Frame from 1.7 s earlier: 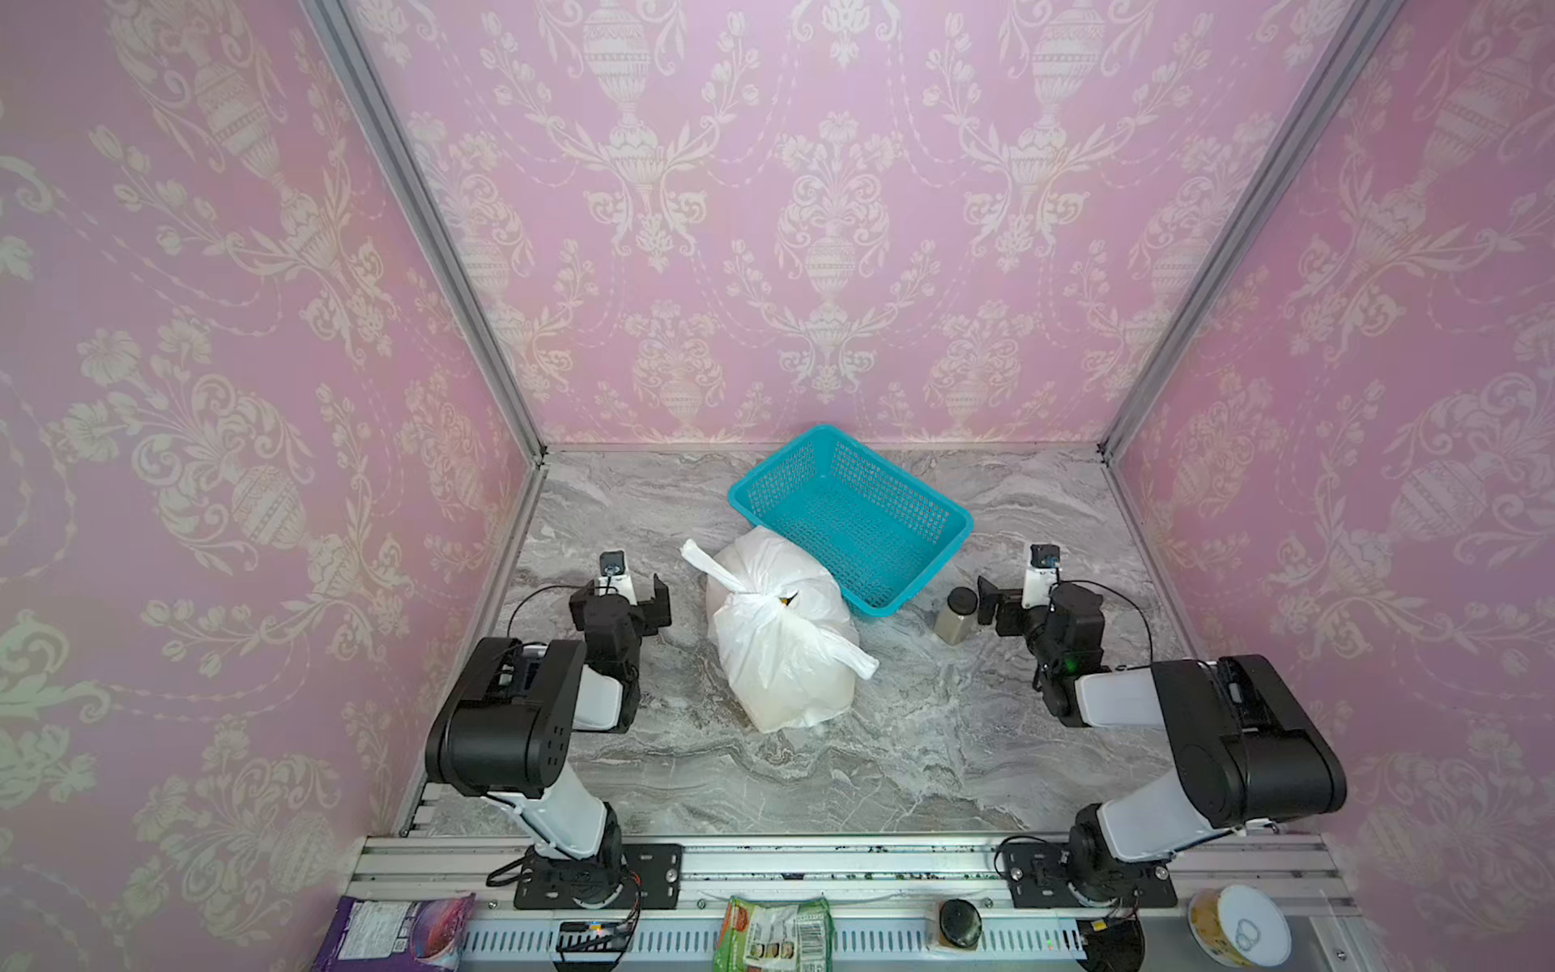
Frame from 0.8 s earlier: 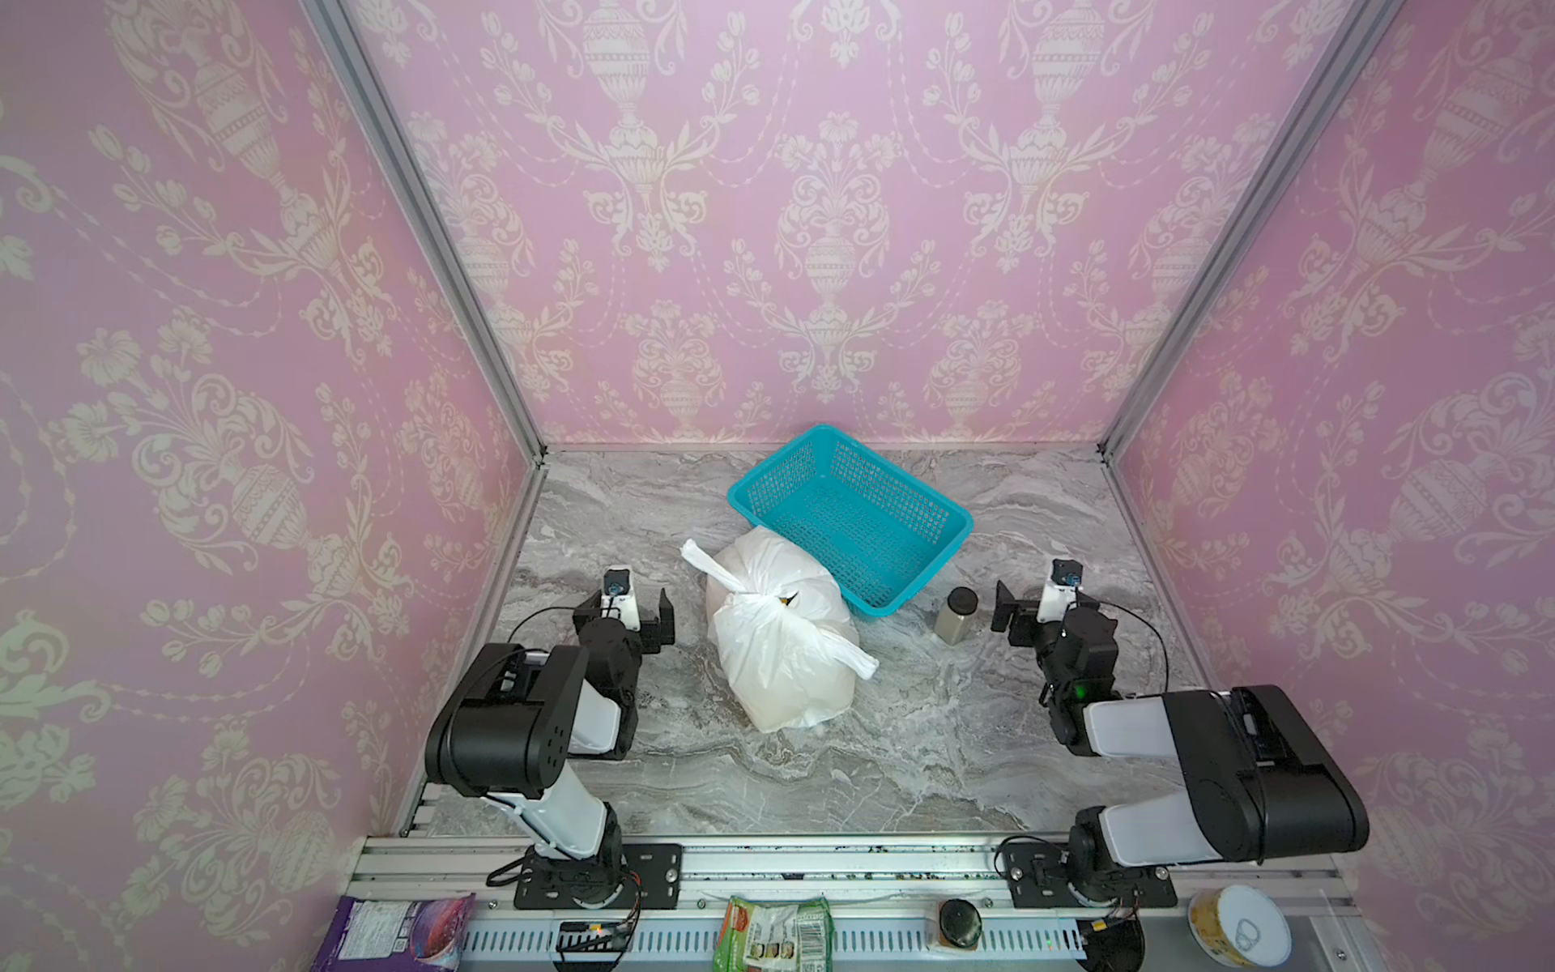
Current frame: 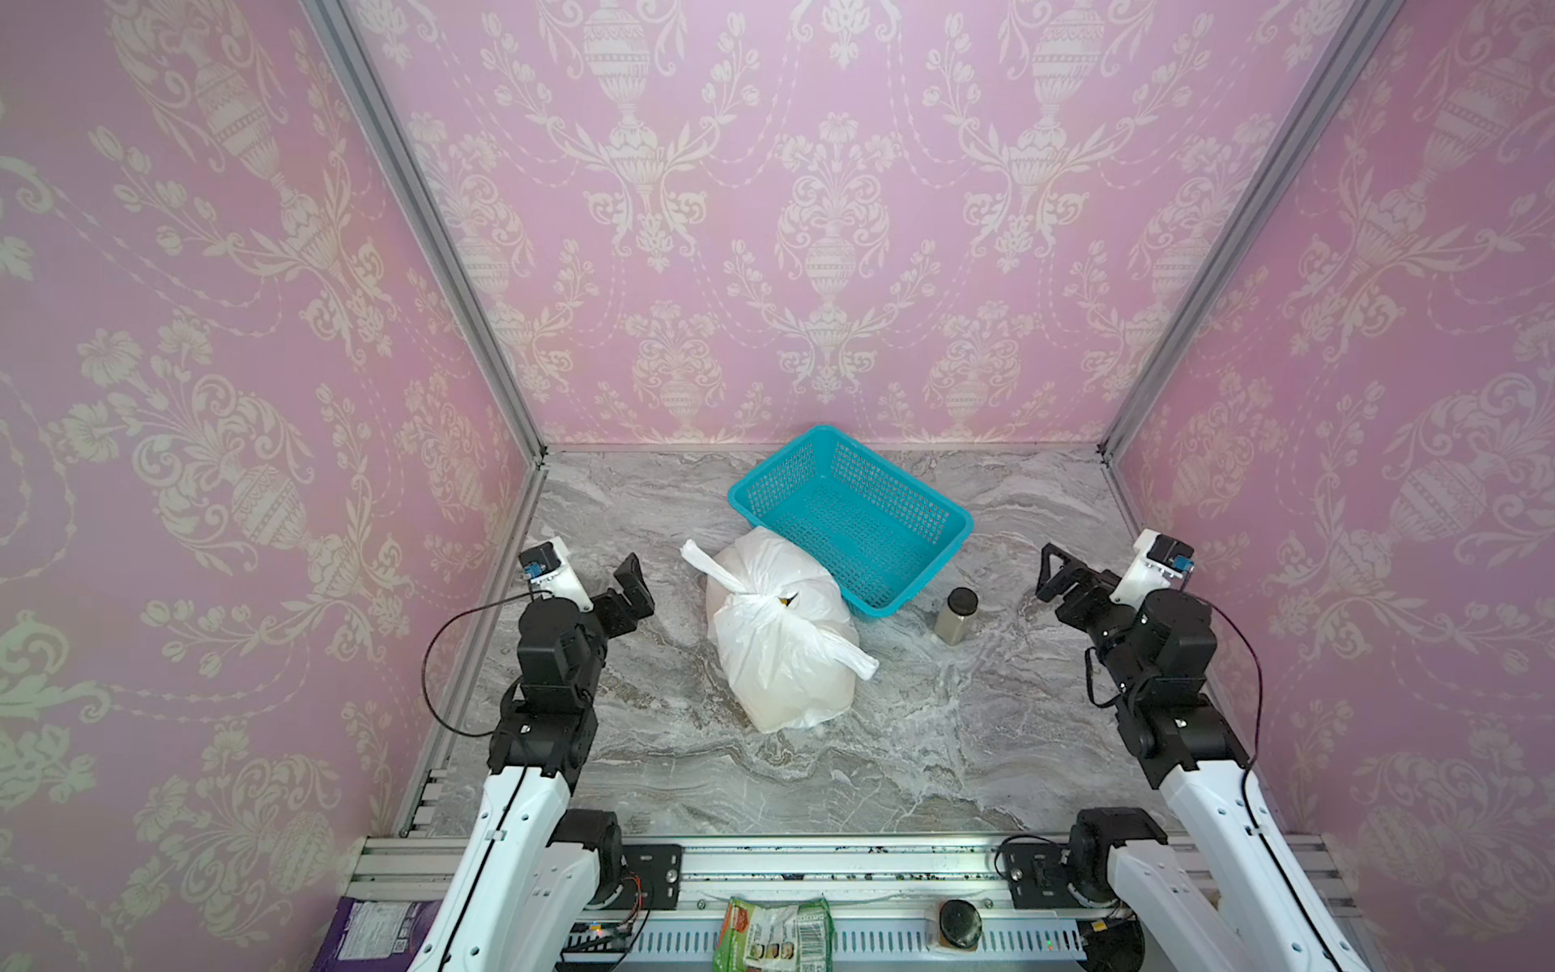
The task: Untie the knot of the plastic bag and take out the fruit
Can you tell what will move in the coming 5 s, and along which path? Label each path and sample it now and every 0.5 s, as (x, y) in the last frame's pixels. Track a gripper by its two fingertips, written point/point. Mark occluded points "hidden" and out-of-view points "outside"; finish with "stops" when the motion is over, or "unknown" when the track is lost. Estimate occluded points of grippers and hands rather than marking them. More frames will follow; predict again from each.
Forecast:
robot's left gripper: (573, 578)/(635, 557) (551, 607)/(606, 572) (601, 597)/(653, 574) (611, 594)/(662, 575) (618, 591)/(669, 573) (632, 589)/(683, 575) (673, 583)/(723, 579) (693, 574)/(744, 574) (737, 563)/(788, 567) (747, 571)/(795, 576) (778, 571)/(779, 571)
robot's right gripper: (1046, 547)/(1098, 571) (940, 587)/(987, 577) (789, 668)/(829, 630) (736, 673)/(782, 638) (810, 668)/(817, 664) (856, 665)/(856, 665) (833, 683)/(877, 658) (829, 679)/(829, 678) (862, 671)/(895, 655) (857, 676)/(905, 650) (804, 680)/(852, 647)

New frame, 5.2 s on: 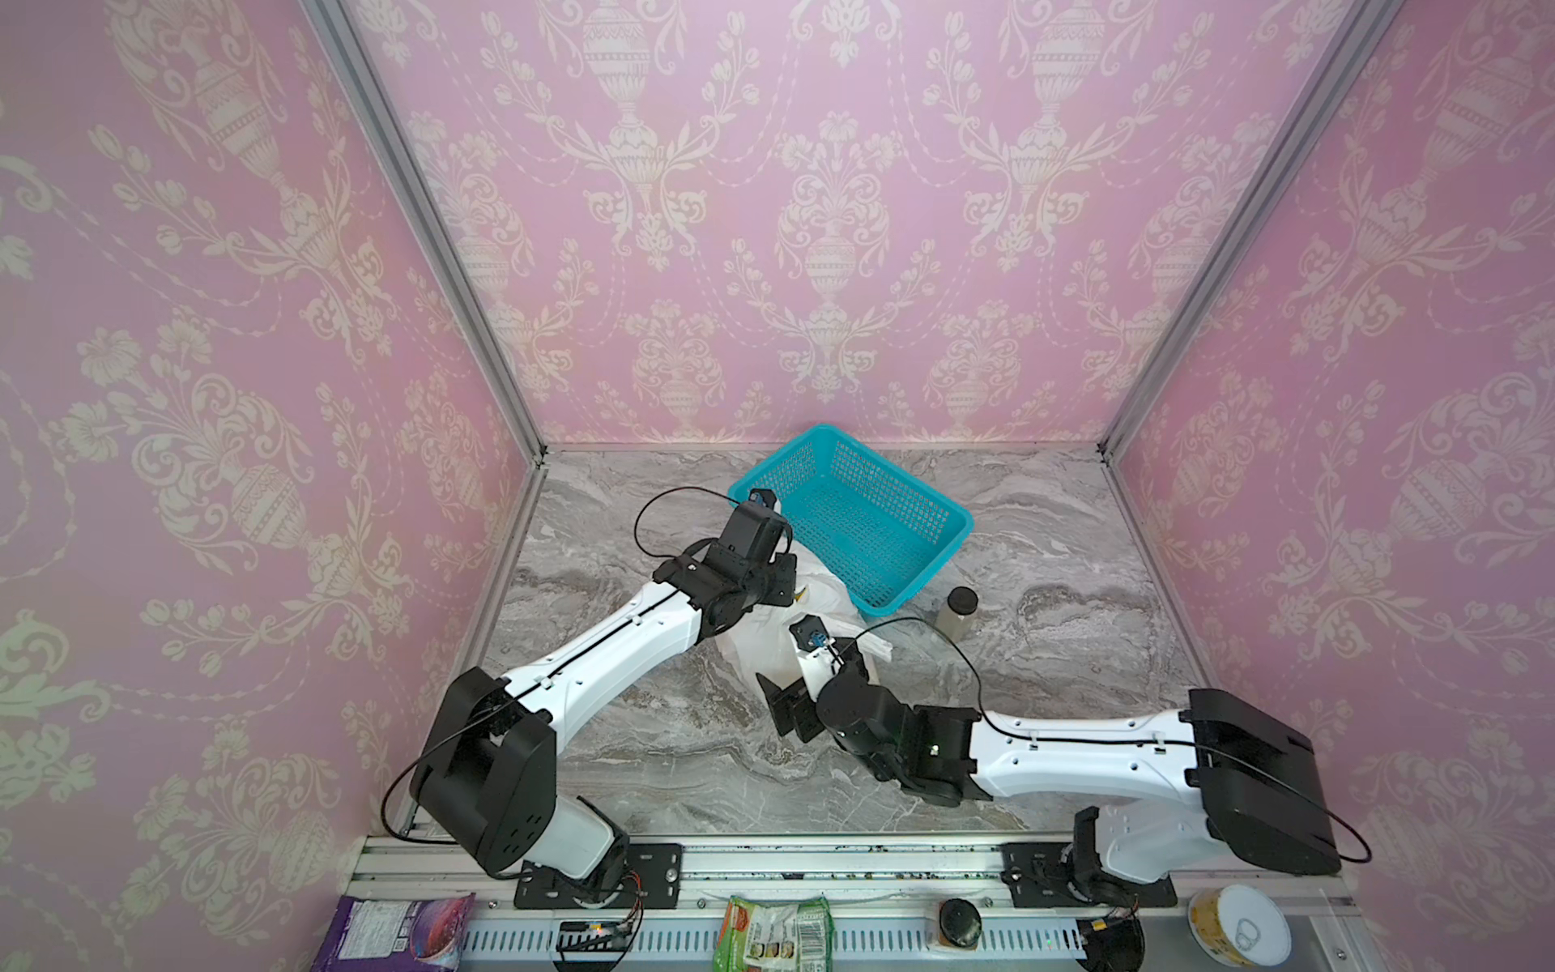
white plastic bag of fruit: (794, 632) (790, 634) (770, 642) (766, 648) stops
robot's left gripper: (777, 569)/(778, 569) (765, 565)/(766, 565) (712, 572)/(713, 572) (669, 583)/(670, 583) (637, 608)/(638, 608) stops
robot's right gripper: (760, 675)/(811, 640) (772, 634)/(773, 633) (825, 647)/(825, 647) (849, 651)/(849, 651) (894, 657)/(897, 657) (868, 658)/(919, 641) (824, 679)/(873, 626) (795, 706)/(826, 644) (764, 672)/(799, 616) (801, 613)/(840, 582) (837, 578)/(886, 559)

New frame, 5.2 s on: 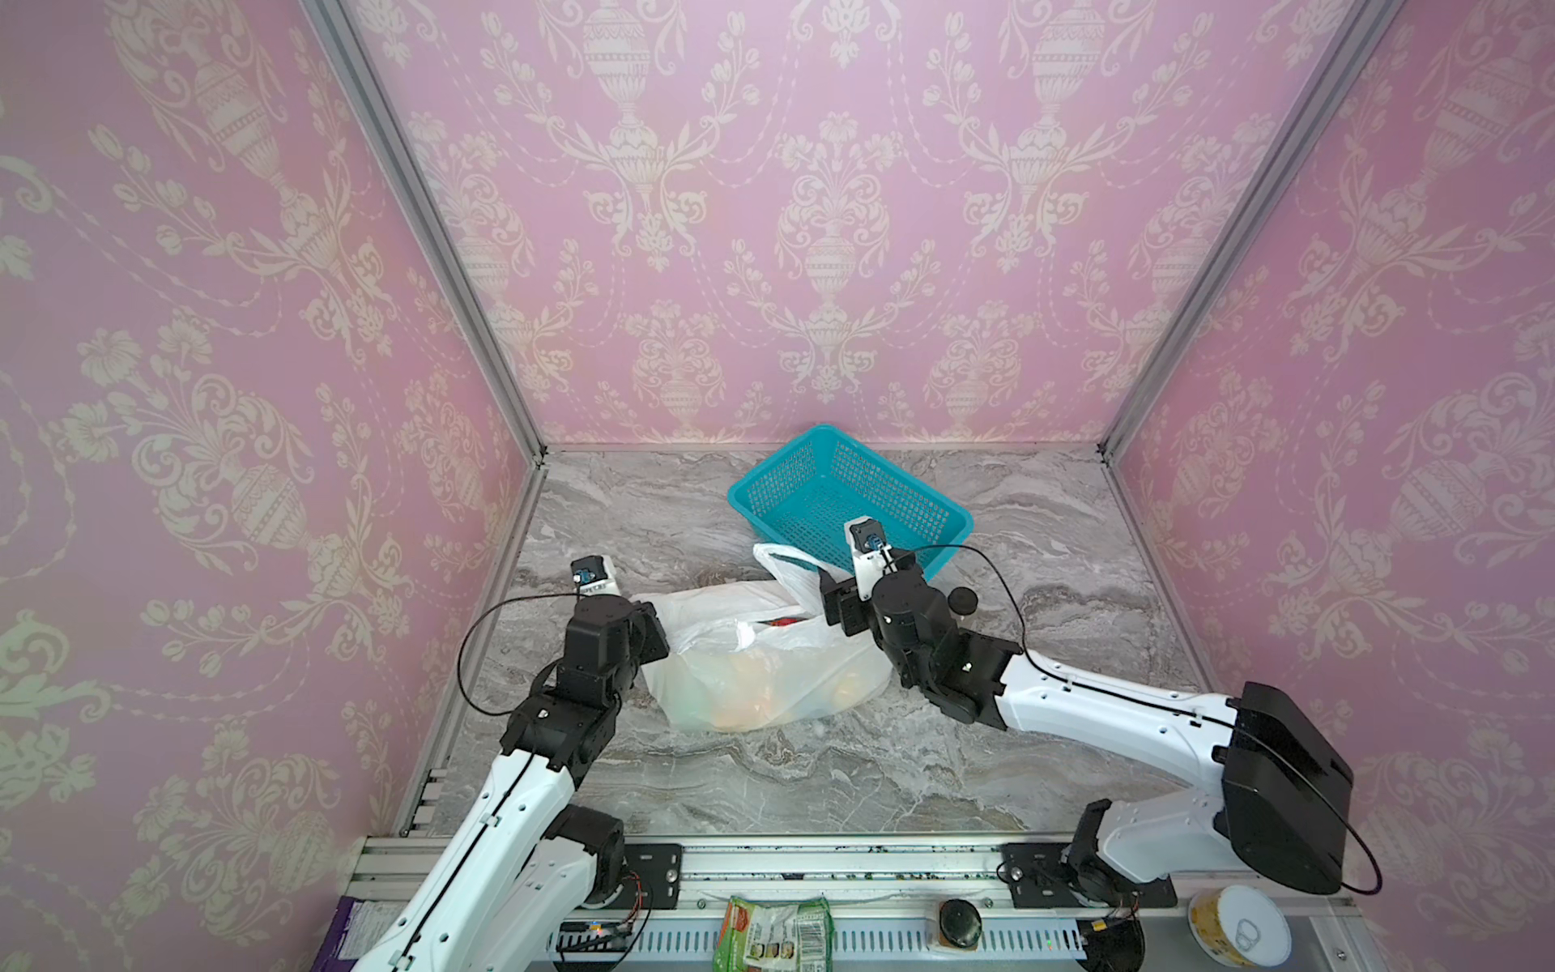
white plastic bag of fruit: (763, 651) (763, 649) (768, 632) (770, 634) (772, 636) (766, 621) (755, 595) (743, 569) (689, 556) (689, 622) (694, 621)
robot's left gripper: (639, 605)/(640, 605) (633, 609)/(651, 604) (627, 611)/(675, 606) (683, 621)/(742, 642) (701, 552)/(772, 565) (740, 527)/(742, 528) (705, 527)/(706, 527) (657, 462)/(658, 462) (614, 447)/(616, 446) (644, 563)/(649, 563) (564, 597)/(626, 585)
robot's right gripper: (821, 567)/(873, 547) (831, 538)/(842, 535) (892, 525)/(893, 525) (890, 534)/(890, 534) (895, 547)/(895, 547) (915, 577)/(915, 577) (903, 576)/(904, 576) (853, 496)/(853, 496) (774, 419)/(774, 419) (813, 545)/(813, 545) (812, 557)/(866, 553)

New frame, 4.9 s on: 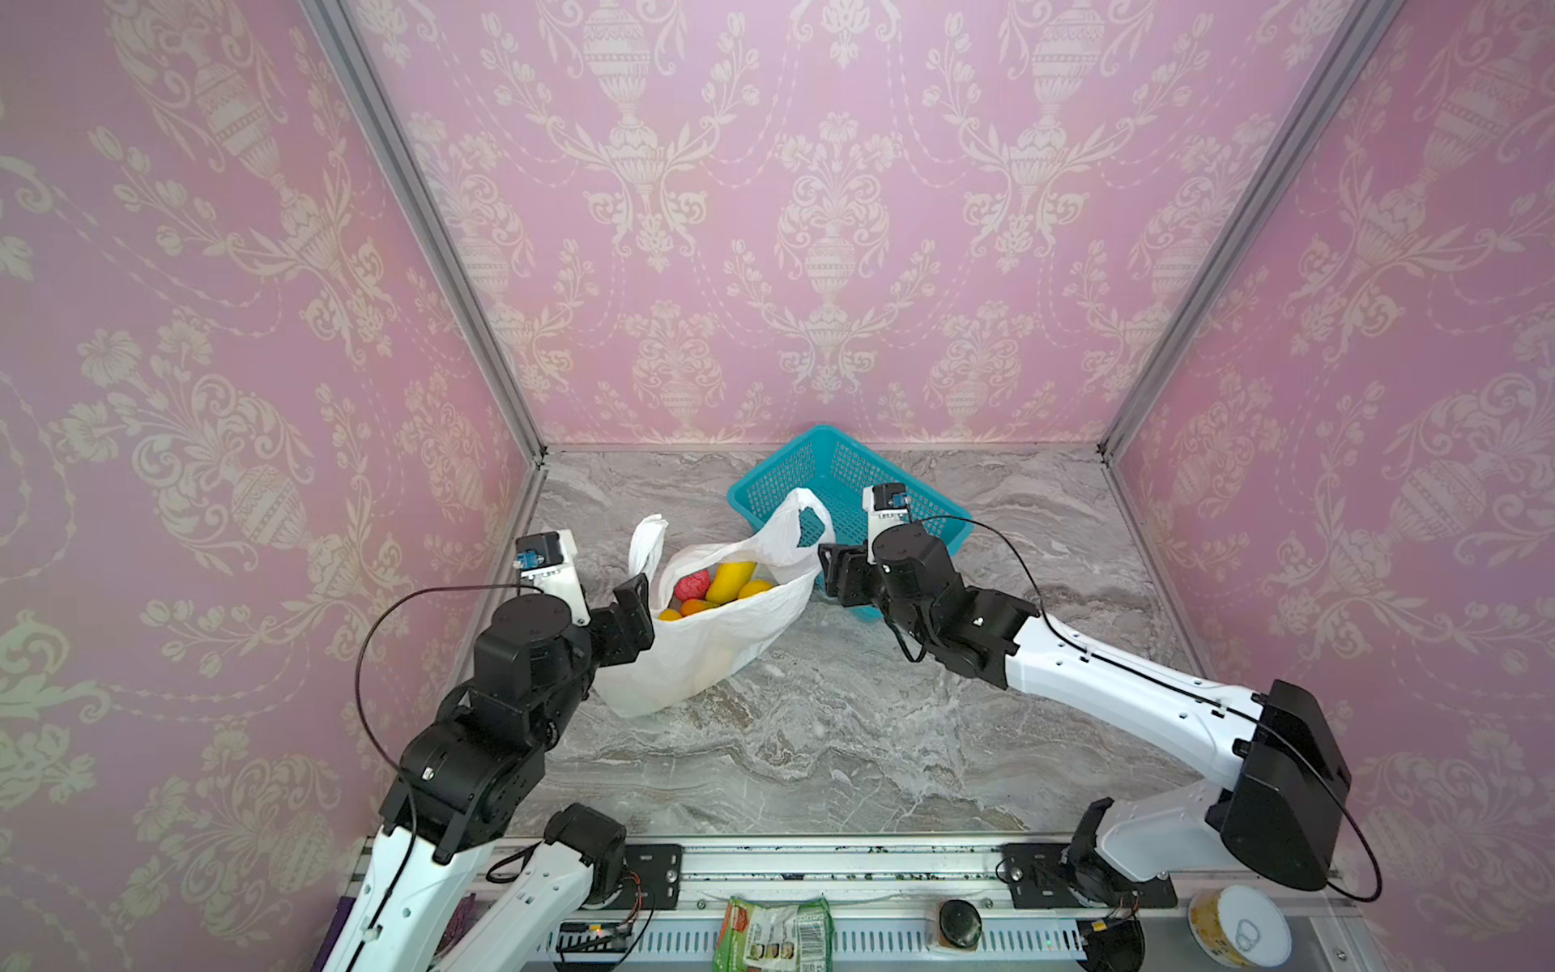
white plastic bag of fruit: (692, 622) (700, 617) (699, 619) (707, 627) (705, 627) (707, 631) (711, 632) (719, 617) (720, 597) (734, 607) (729, 610)
robot's left gripper: (584, 589)/(644, 579) (546, 606)/(610, 590) (549, 607)/(615, 591) (585, 505)/(653, 492) (675, 548)/(734, 550) (686, 596)/(749, 608) (697, 592)/(698, 593) (682, 474)/(683, 474) (669, 475)/(670, 475) (695, 505)/(696, 505) (687, 504)/(716, 512)
robot's right gripper: (820, 548)/(861, 545) (777, 599)/(836, 599) (737, 580)/(799, 586) (760, 652)/(811, 650) (751, 651)/(801, 647) (746, 654)/(795, 649) (760, 653)/(790, 650) (775, 651)/(814, 649) (770, 645)/(829, 637) (816, 612)/(877, 597) (812, 599)/(864, 574)

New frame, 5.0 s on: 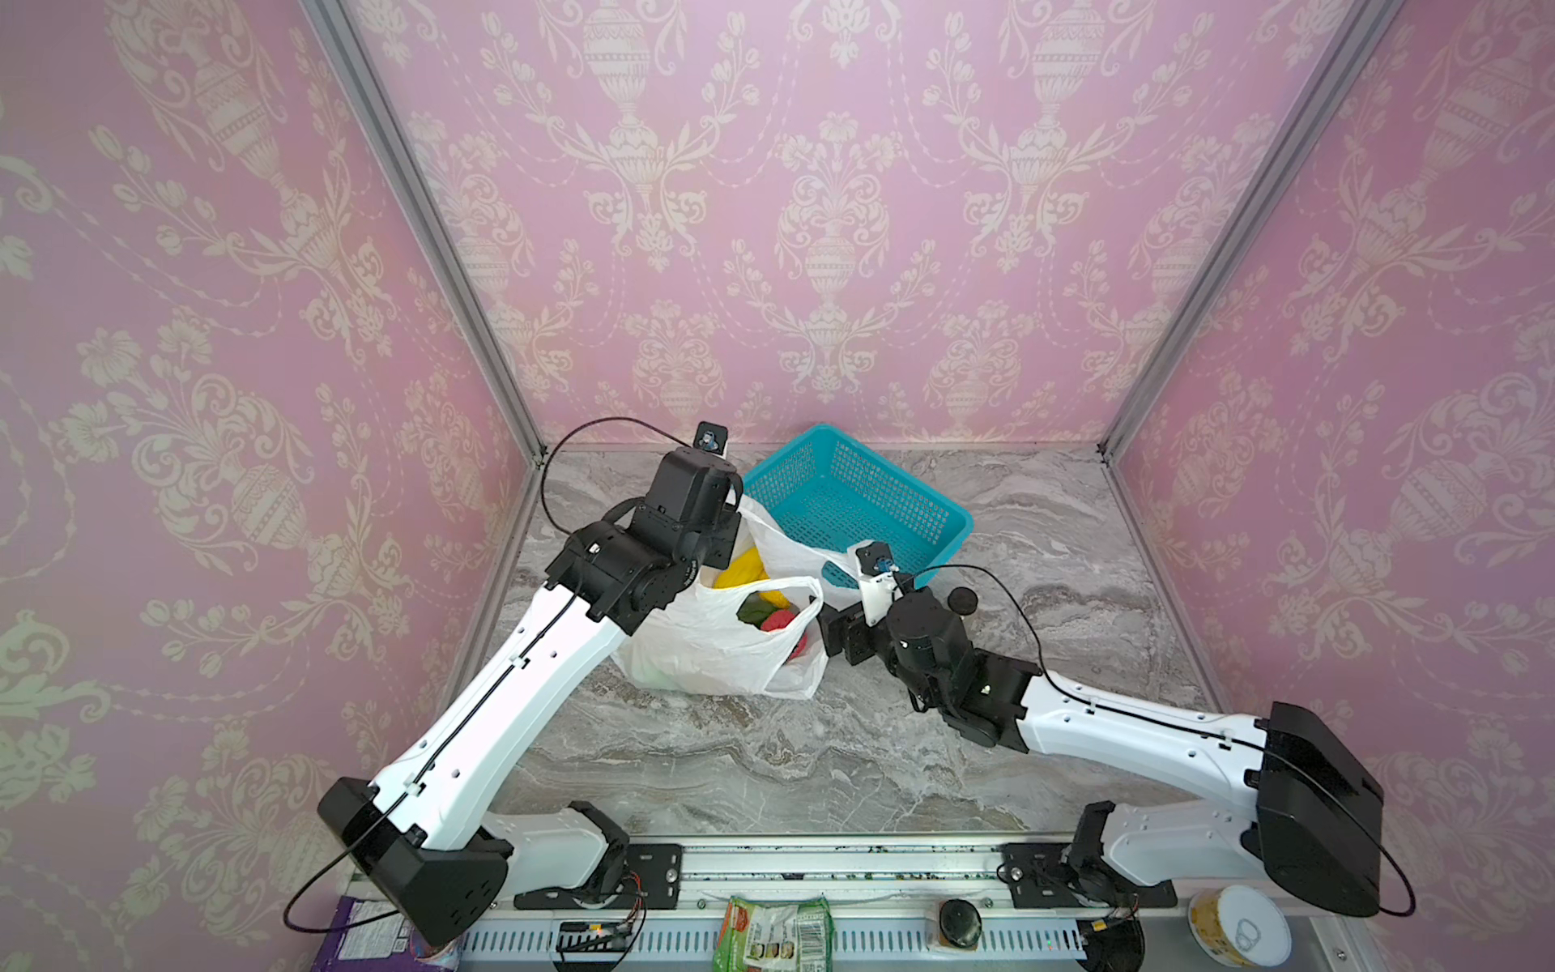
robot's left gripper: (687, 504)/(716, 512) (685, 563)/(750, 578) (672, 636)/(744, 647) (771, 628)/(825, 643) (790, 644)/(839, 649) (807, 640)/(857, 641) (807, 647)/(864, 654) (838, 652)/(853, 654) (773, 623)/(811, 628) (780, 646)/(846, 684) (771, 655)/(826, 694)
robot's right gripper: (812, 599)/(864, 574) (813, 598)/(853, 577) (832, 591)/(841, 586) (831, 591)/(839, 587) (832, 590)/(839, 586) (842, 587)/(847, 585) (867, 572)/(873, 571) stops

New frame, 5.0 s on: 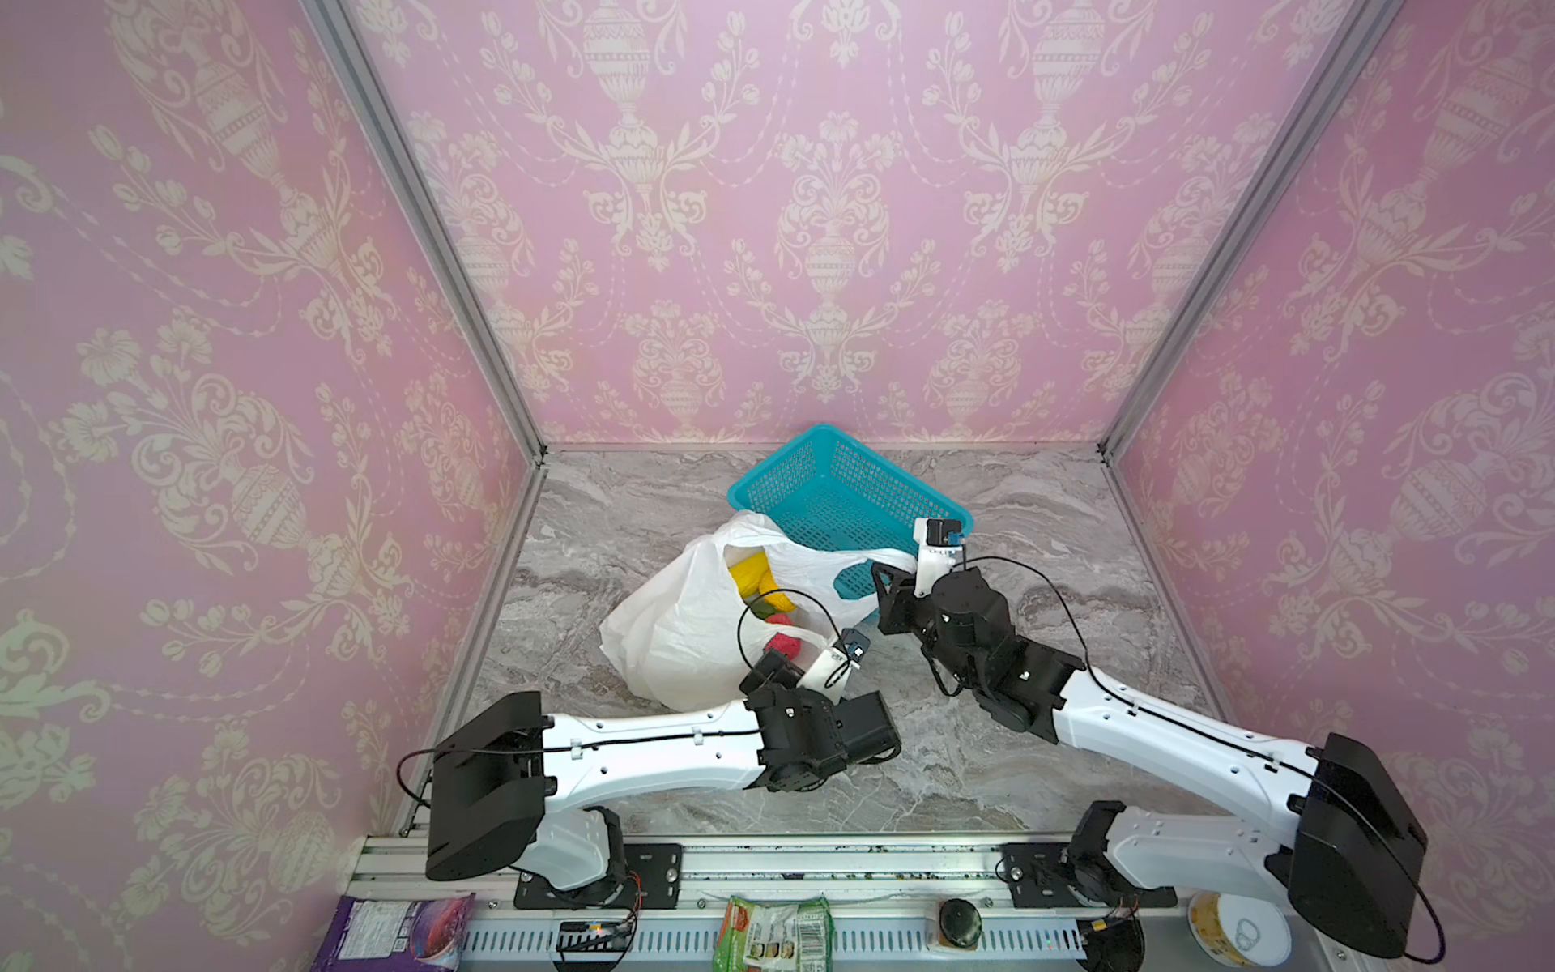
white plastic bag of fruit: (726, 617) (714, 607) (741, 617) (746, 634) (744, 636) (742, 635) (739, 636) (737, 619) (735, 586) (729, 573) (700, 527)
robot's left gripper: (771, 655)/(826, 694) (771, 633)/(773, 634) (770, 634)/(776, 637) (741, 622)/(808, 651) (778, 642)/(841, 689) (764, 666)/(821, 714) (761, 673)/(817, 723) (763, 667)/(790, 688) (722, 595)/(723, 596) (672, 505)/(673, 505) (677, 378)/(678, 378)
robot's right gripper: (873, 566)/(885, 566) (876, 573)/(889, 573) (912, 588)/(961, 590) (922, 597)/(980, 591) (922, 598)/(981, 589) (903, 583)/(919, 579) (898, 569)/(902, 568) (895, 565)/(900, 565) (914, 583)/(977, 577) (890, 549)/(938, 528) (857, 558)/(906, 540)

